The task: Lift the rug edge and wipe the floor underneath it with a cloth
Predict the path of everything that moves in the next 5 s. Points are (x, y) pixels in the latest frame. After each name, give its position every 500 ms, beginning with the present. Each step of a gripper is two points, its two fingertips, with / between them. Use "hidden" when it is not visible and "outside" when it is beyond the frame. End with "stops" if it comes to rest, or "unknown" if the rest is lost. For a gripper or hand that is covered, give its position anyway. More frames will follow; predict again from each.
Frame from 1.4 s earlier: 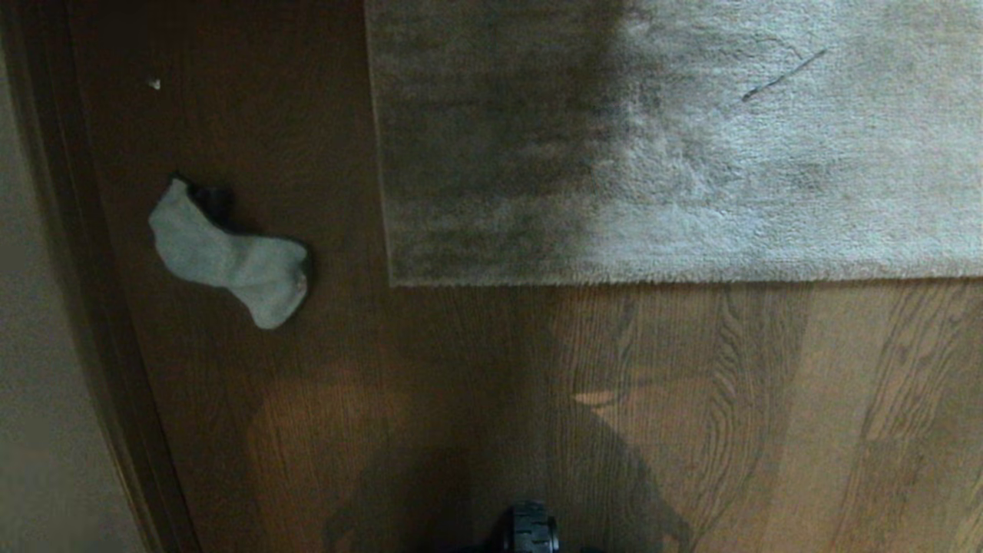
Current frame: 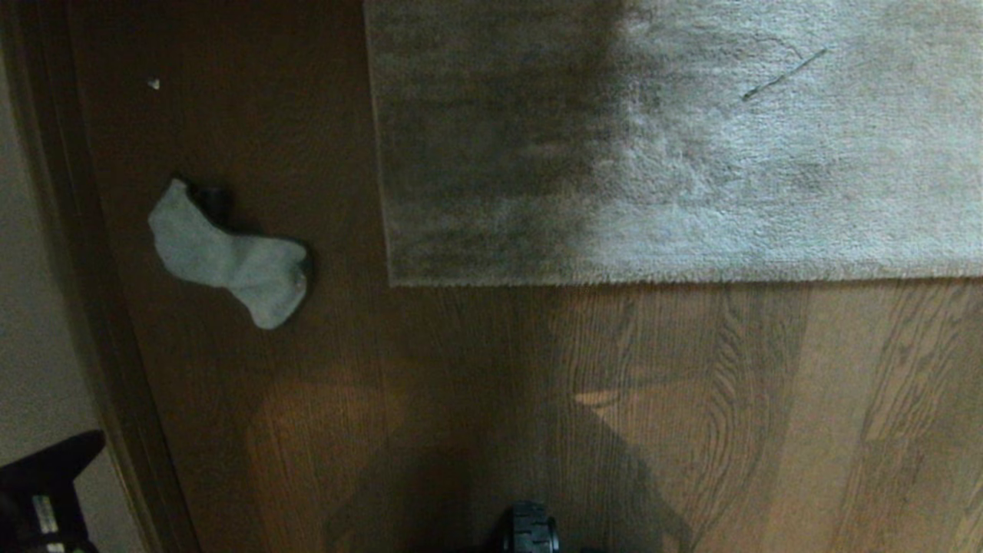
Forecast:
robot's left gripper: (93, 440)/(96, 440) (116, 385)/(119, 385) (138, 355)/(141, 355) (142, 333)/(164, 334) (118, 294)/(197, 296) (98, 289)/(202, 291) (77, 262)/(191, 261) (82, 259)/(195, 256) (69, 258)/(184, 252) (83, 248)/(193, 241) (108, 257)/(211, 249)

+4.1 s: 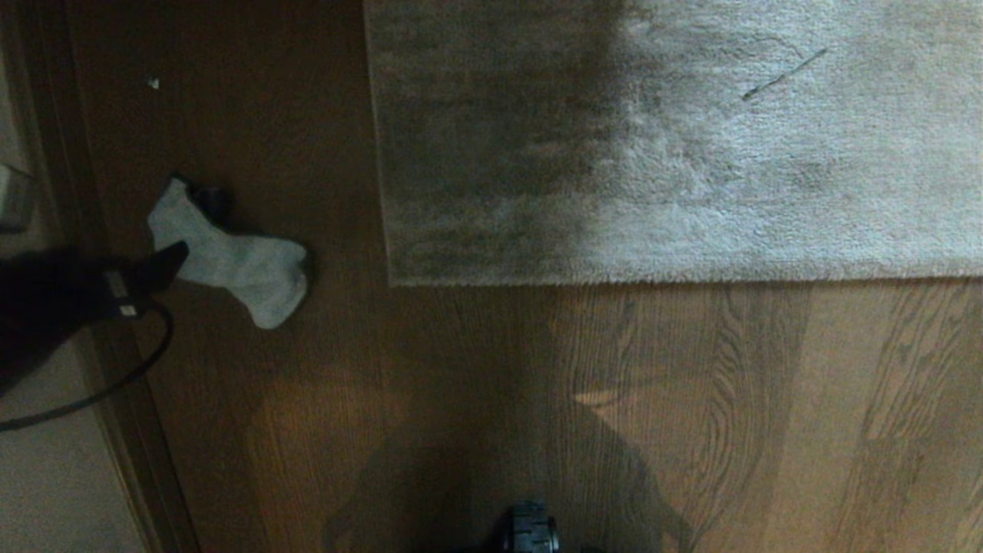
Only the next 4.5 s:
robot's left gripper: (70, 254)/(185, 247) (91, 247)/(198, 239) (110, 259)/(212, 250) (123, 257)/(221, 249) (133, 254)/(228, 246) (144, 254)/(235, 246) (145, 251)/(235, 243) (144, 251)/(232, 242) (152, 250)/(238, 242) (160, 255)/(244, 246)

